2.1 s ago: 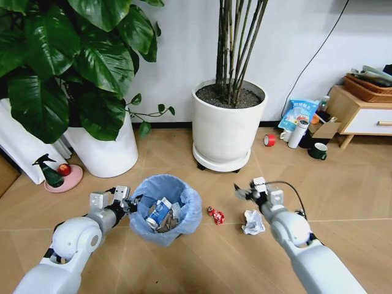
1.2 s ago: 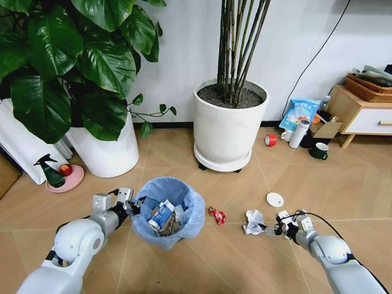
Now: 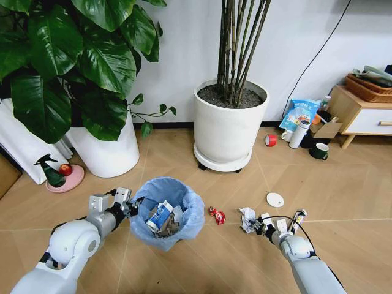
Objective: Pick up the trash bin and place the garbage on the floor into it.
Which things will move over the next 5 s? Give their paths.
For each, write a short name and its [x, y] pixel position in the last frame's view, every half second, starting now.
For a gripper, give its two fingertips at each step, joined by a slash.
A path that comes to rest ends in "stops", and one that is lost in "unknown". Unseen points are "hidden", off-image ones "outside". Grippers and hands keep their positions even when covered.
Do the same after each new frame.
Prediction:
trash bin with blue liner: [167, 213] [166, 209] [163, 204] [165, 199] [165, 197] [164, 196] [159, 195] [157, 196] [158, 198] stops
crumpled white paper: [249, 220] [255, 203] [246, 167] [194, 150] [159, 173] [164, 200] [160, 198] [159, 199] [160, 201] stops
robot's left gripper: [142, 198]/[142, 198] [142, 195]/[142, 195] [140, 190]/[140, 190] [142, 185]/[142, 185] [142, 184]/[142, 184] [141, 183]/[141, 183] [135, 183]/[136, 183] stops
robot's right gripper: [254, 220]/[250, 222] [259, 205]/[259, 205] [251, 166]/[251, 167] [202, 149]/[201, 149] [165, 170]/[164, 170] [169, 176]/[160, 184] [203, 152]/[185, 162] [236, 193]/[220, 200] [226, 211]/[211, 217] [226, 215]/[212, 221] [223, 213]/[208, 219]

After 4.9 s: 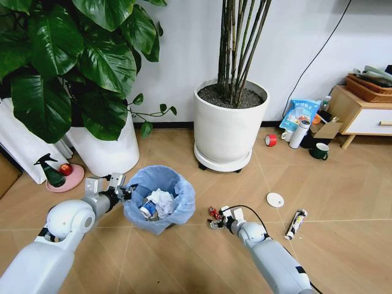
trash bin with blue liner: [159, 200] [160, 200] [160, 200] [162, 200] [164, 201] [167, 202] [174, 198] [173, 197] [169, 197] stops
crumpled white paper: [162, 202] [162, 202] [162, 202] [164, 203] [166, 203] [170, 205] [176, 202] [175, 201] stops
crushed red can: [217, 215] [216, 215] [216, 214] [211, 191] [207, 168] [194, 148] [167, 171] [158, 195] [154, 195] stops
robot's left gripper: [136, 185]/[136, 185] [136, 185]/[137, 185] [137, 185]/[137, 185] [137, 185]/[137, 185] [139, 186]/[139, 186] [145, 186]/[145, 186] [151, 183]/[151, 183] [150, 182]/[150, 182] [146, 182]/[146, 182] stops
robot's right gripper: [223, 213]/[209, 219] [222, 212]/[210, 217] [218, 213]/[213, 215] [220, 200]/[218, 201] [221, 168]/[219, 169] [193, 144]/[190, 146] [168, 169]/[165, 171] [172, 170]/[159, 179] [195, 156]/[176, 164] [268, 180]/[247, 179] [310, 219]/[288, 213]

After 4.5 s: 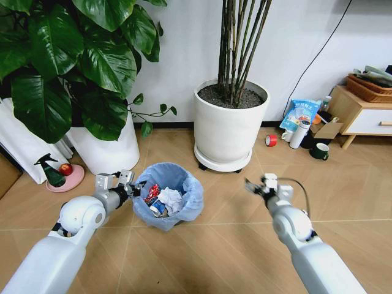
trash bin with blue liner: [168, 196] [169, 197] [170, 198] [171, 198] [171, 197] [170, 197] [171, 197] [174, 196] [178, 192] [176, 192] [173, 191]
crumpled white paper: [171, 200] [172, 201] [173, 202] [173, 202] [173, 202] [173, 201] [174, 201] [176, 200] [179, 196] [178, 196] [176, 195]
crushed red can: [153, 194] [153, 194] [154, 195] [155, 195] [155, 195] [154, 195] [155, 195] [158, 194] [161, 192] [159, 191] [157, 191]
long white snack wrapper: [296, 224] [296, 224] [296, 224] [296, 224] [296, 224] [297, 210] [282, 168] [232, 137] [167, 140] [164, 158] [160, 175]
robot's left gripper: [145, 182]/[145, 182] [146, 183]/[146, 183] [147, 183]/[147, 183] [147, 184]/[147, 184] [147, 183]/[147, 183] [147, 183]/[147, 183] [147, 183]/[147, 183] [151, 183]/[151, 183] [154, 179]/[154, 179] [154, 177]/[154, 177] [150, 177]/[151, 177]
robot's right gripper: [268, 180]/[247, 179] [310, 219]/[288, 213] [312, 230]/[291, 220] [305, 234]/[288, 225] [294, 232]/[289, 229] [295, 221]/[294, 221] [284, 176]/[284, 176] [228, 146]/[228, 146] [172, 158]/[172, 158] [174, 174]/[168, 177] [191, 162]/[173, 169]

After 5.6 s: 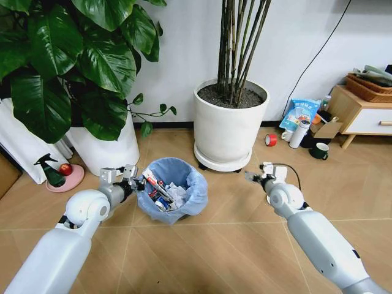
trash bin with blue liner: [172, 190] [175, 192] [176, 194] [175, 194] [175, 194] [175, 194] [175, 194] [176, 194] [178, 193] [184, 191] [183, 189]
crumpled white paper: [175, 194] [178, 195] [179, 197] [178, 198] [178, 198] [178, 198] [178, 198] [179, 198] [181, 197] [187, 195] [185, 194]
crushed red can: [156, 190] [158, 191] [160, 192] [159, 193] [159, 193] [159, 193] [159, 193] [160, 192] [162, 192] [168, 190] [166, 188]
long white snack wrapper: [158, 186] [160, 186] [161, 188] [161, 188] [160, 188] [160, 188] [160, 188] [161, 188] [164, 188] [170, 186] [169, 185]
round white cup lid: [275, 200] [275, 200] [275, 200] [276, 199] [275, 200] [273, 196] [272, 181] [271, 166] [249, 141] [191, 144] [174, 174]
robot's left gripper: [149, 177]/[149, 177] [151, 178]/[151, 178] [153, 179]/[153, 180] [153, 179]/[153, 179] [152, 179]/[152, 179] [152, 179]/[152, 179] [152, 179]/[152, 179] [152, 180]/[152, 180] [155, 179]/[155, 179] [162, 176]/[162, 176] [162, 175]/[162, 175]
robot's right gripper: [265, 173]/[246, 171] [291, 195]/[272, 191] [293, 206]/[275, 199] [293, 211]/[275, 203] [290, 210]/[277, 204] [284, 208]/[279, 206] [281, 206]/[281, 206] [282, 183]/[282, 183] [259, 134]/[259, 134] [197, 139]/[197, 139] [185, 157]/[179, 160]

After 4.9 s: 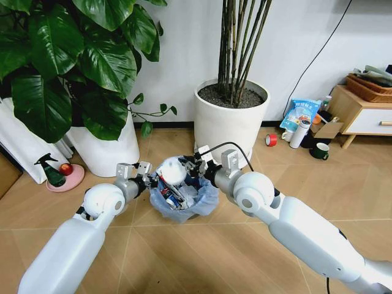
trash bin with blue liner: [184, 189] [175, 188] [164, 191] [152, 197] [151, 201] [156, 206] [157, 213] [156, 214] stops
crumpled white paper: [187, 194] [178, 192] [167, 195] [156, 202] [156, 206] [160, 211] [161, 217] [160, 219] [160, 222] stops
crushed red can: [168, 188] [159, 188] [148, 191] [135, 197] [135, 201] [139, 206] [140, 212] [138, 213] [138, 216] stops
long white snack wrapper: [171, 185] [162, 184] [151, 187] [138, 194] [138, 197] [141, 203] [143, 208] [141, 211] stops
round white cup lid: [173, 171] [179, 182] [174, 189] [162, 194] [162, 197] [166, 203] [167, 209] [166, 210] stops
robot's left gripper: [162, 175]/[162, 175] [157, 175]/[157, 175] [138, 175]/[138, 175] [127, 185]/[127, 185] [126, 190]/[127, 190] [130, 195]/[130, 195] [131, 201]/[131, 201] [129, 203]/[129, 203] stops
robot's right gripper: [184, 158]/[180, 159] [205, 146]/[190, 151] [263, 148]/[240, 152] [292, 168]/[266, 169] [306, 180]/[276, 178] [305, 185]/[275, 183] [304, 187]/[274, 186] [301, 189]/[271, 188] [300, 190]/[270, 190] stops

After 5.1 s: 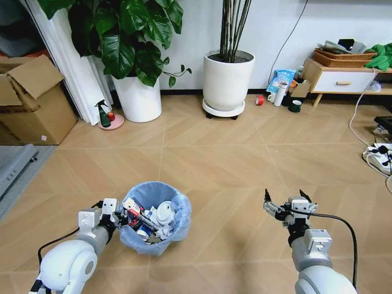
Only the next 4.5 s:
trash bin with blue liner: [155, 217] [153, 217] [152, 216] [152, 216] [152, 216] [148, 214] [140, 214] [138, 216] [135, 213] [133, 216]
crumpled white paper: [160, 223] [159, 223] [158, 222] [157, 222] [157, 222] [153, 219] [145, 218] [143, 220] [139, 216] [138, 219]
crushed red can: [137, 217] [135, 216] [134, 216] [134, 216] [134, 216] [130, 217] [125, 221] [124, 223] [122, 220] [120, 222]
long white snack wrapper: [140, 214] [139, 213] [137, 214] [137, 214] [137, 214] [133, 213] [128, 215] [128, 217] [125, 213] [125, 214]
round white cup lid: [165, 213] [164, 212] [163, 212] [162, 212] [162, 212] [158, 209] [150, 207] [147, 209] [144, 206] [143, 209]
robot's left gripper: [128, 206]/[128, 206] [126, 206]/[126, 206] [125, 206]/[126, 206] [124, 206]/[125, 206] [124, 206]/[125, 206] [123, 206]/[123, 206] [110, 219]/[110, 219] [111, 211]/[111, 211] [109, 213]/[109, 213] [104, 217]/[111, 214]
robot's right gripper: [297, 191]/[268, 191] [294, 189]/[265, 190] [293, 189]/[264, 190] [291, 188]/[263, 189] [289, 193]/[261, 193] [288, 191]/[261, 192] [291, 188]/[264, 188] [302, 189]/[273, 188] stops

